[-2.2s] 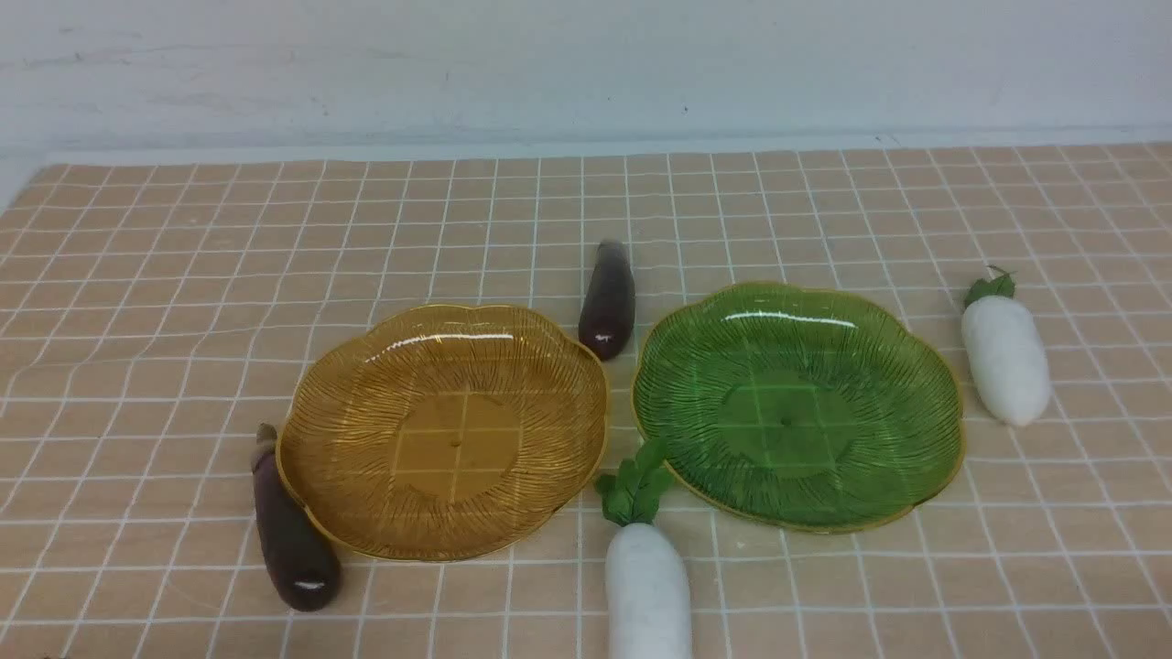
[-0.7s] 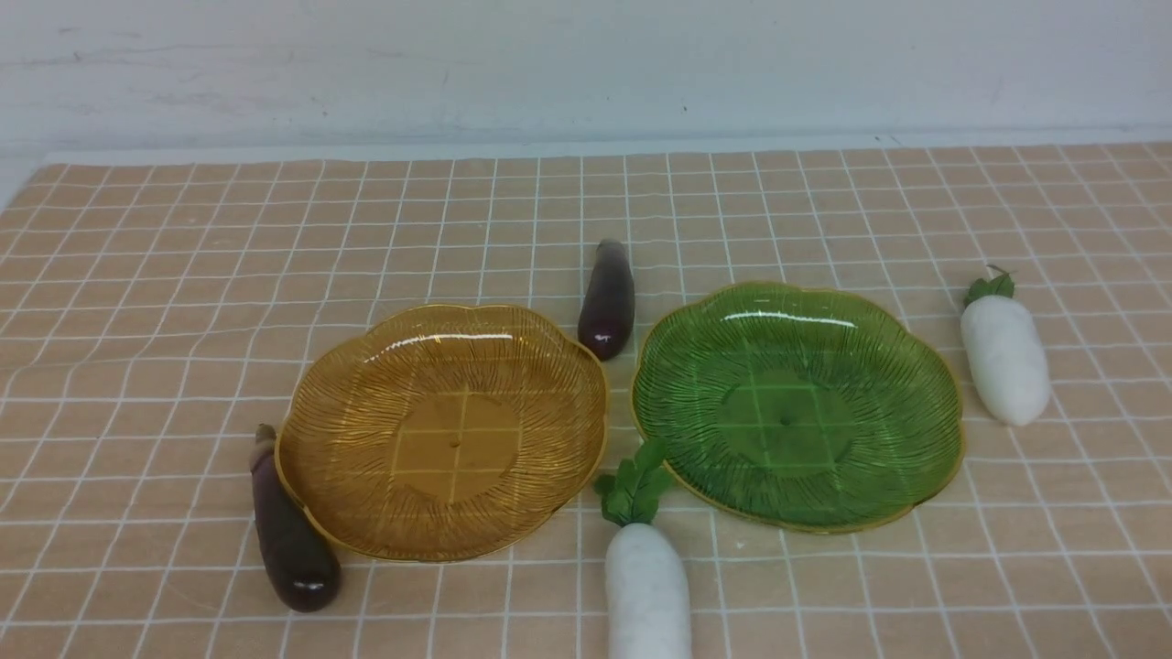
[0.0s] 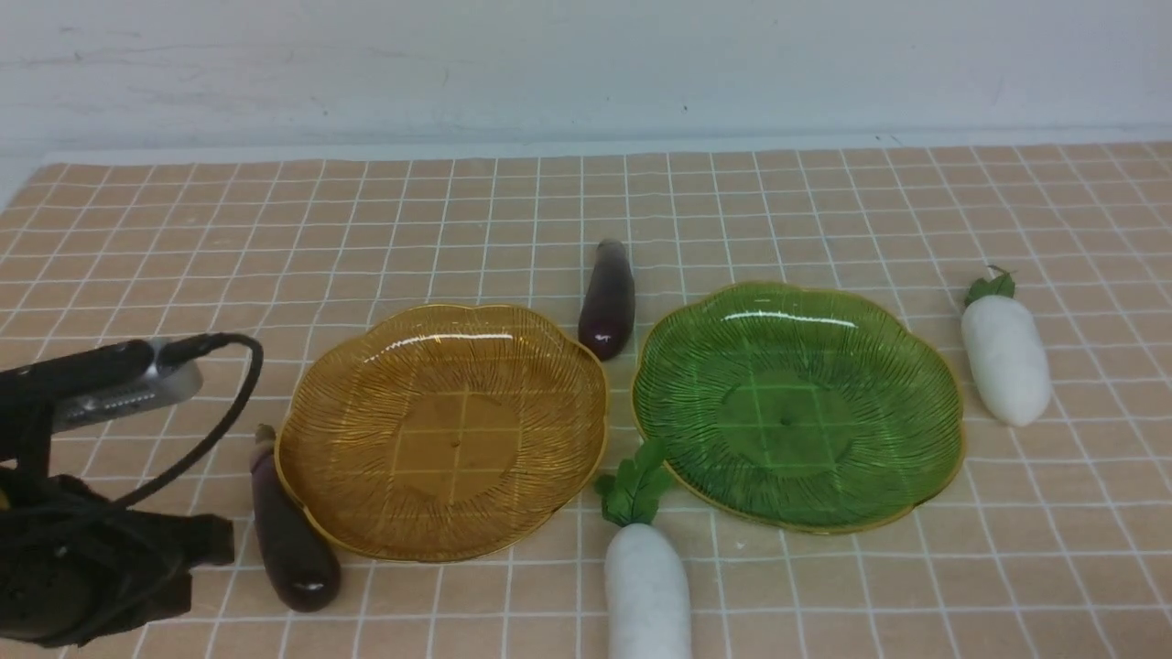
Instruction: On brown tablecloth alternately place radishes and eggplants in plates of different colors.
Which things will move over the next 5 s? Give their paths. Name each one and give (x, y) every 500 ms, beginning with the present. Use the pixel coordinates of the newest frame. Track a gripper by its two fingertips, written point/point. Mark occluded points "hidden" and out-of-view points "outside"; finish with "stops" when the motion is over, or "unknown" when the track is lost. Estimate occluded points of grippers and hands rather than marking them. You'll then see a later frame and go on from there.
dark purple eggplant: (293, 529) (293, 529) (293, 529) (291, 530) (270, 522) (200, 459) (278, 406) (419, 375) (420, 401) (421, 426) (421, 447)
white radish with long leaves: (645, 578) (645, 578) (645, 578) (645, 578) (645, 578) (645, 578) (645, 578) (646, 580) (655, 586) (663, 592) (694, 572)
robot's left gripper: (167, 605)/(167, 605) (248, 566)/(289, 555) (263, 592)/(345, 575) (259, 592)/(341, 577) (273, 589)/(320, 581) (201, 568)/(250, 560) (285, 402)/(332, 404) (389, 436)/(454, 446) (380, 391)/(399, 394) (237, 417)/(237, 417) (187, 448)/(187, 448)
robot's right gripper: outside outside outside outside outside outside outside (1052, 526)/(1053, 526) (774, 596)/(810, 585) (604, 602)/(697, 571) (631, 629)/(698, 603)

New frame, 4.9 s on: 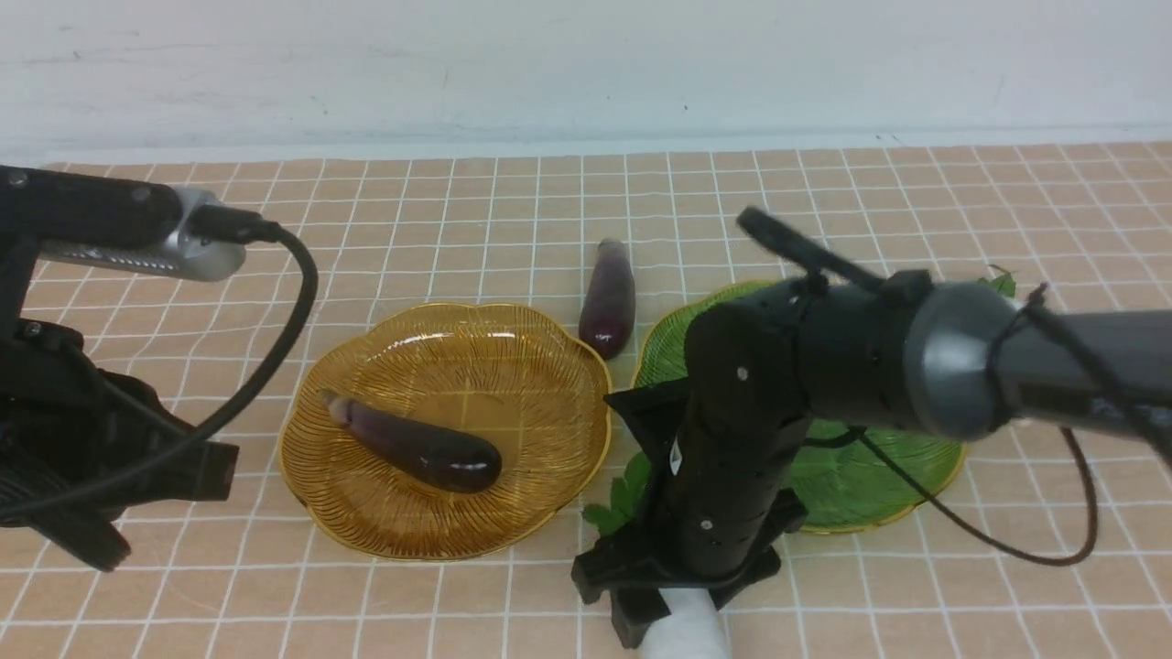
dark purple eggplant: (608, 304) (608, 304) (608, 304) (608, 304) (608, 304) (577, 244) (526, 145) (454, 322) (504, 405) (526, 417) (528, 424)
white radish with long leaves: (670, 597) (789, 474) (879, 380) (853, 403) stops
white radish with short leaves: (1003, 351) (1003, 351) (1003, 351) (1003, 351) (1003, 351) (1003, 351) (1003, 351) (1003, 351) (1003, 351) (1003, 351) (1011, 283)
robot's left gripper: (190, 448)/(190, 448) (187, 448)/(187, 448) (298, 374)/(298, 374) (539, 222)/(550, 224) (594, 275)/(652, 289) (603, 283)/(633, 292) (451, 123)/(491, 130) (497, 370)/(535, 364) (474, 377)/(561, 370) (485, 211)/(486, 211) (299, 261)/(299, 261)
robot's right gripper: (624, 634)/(689, 609) (746, 380)/(820, 366) (837, 346)/(915, 342) (1001, 268)/(1069, 264) (1013, 286)/(1068, 284) (1016, 279)/(1070, 277) (1065, 197)/(1126, 193) (1019, 186)/(1077, 186) (1013, 302)/(1083, 311) (981, 342)/(1043, 349) (908, 212)/(970, 225)

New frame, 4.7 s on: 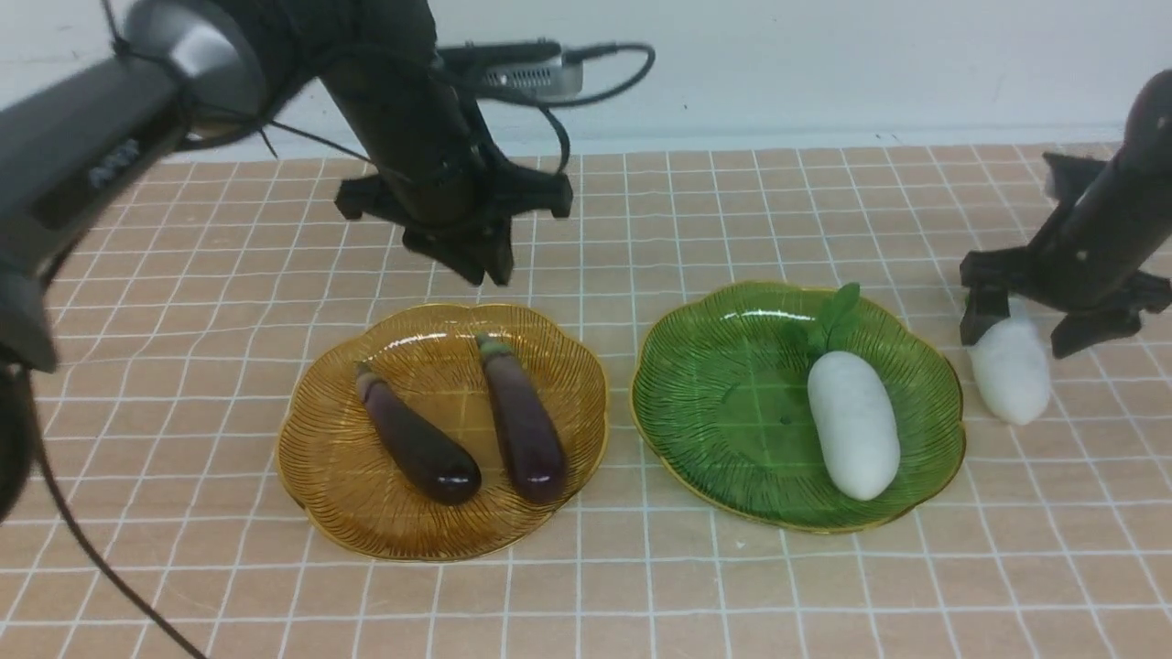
white radish with short leaves: (1007, 351) (1013, 238) (857, 344) (766, 409) stops
robot's left gripper: (438, 190)/(438, 190) (222, 354)/(222, 354) (35, 524)/(35, 524) outside outside outside outside outside outside stops
robot's right gripper: (993, 302)/(1059, 310) (798, 238)/(859, 246) (726, 310)/(808, 309) outside outside outside outside outside outside outside outside

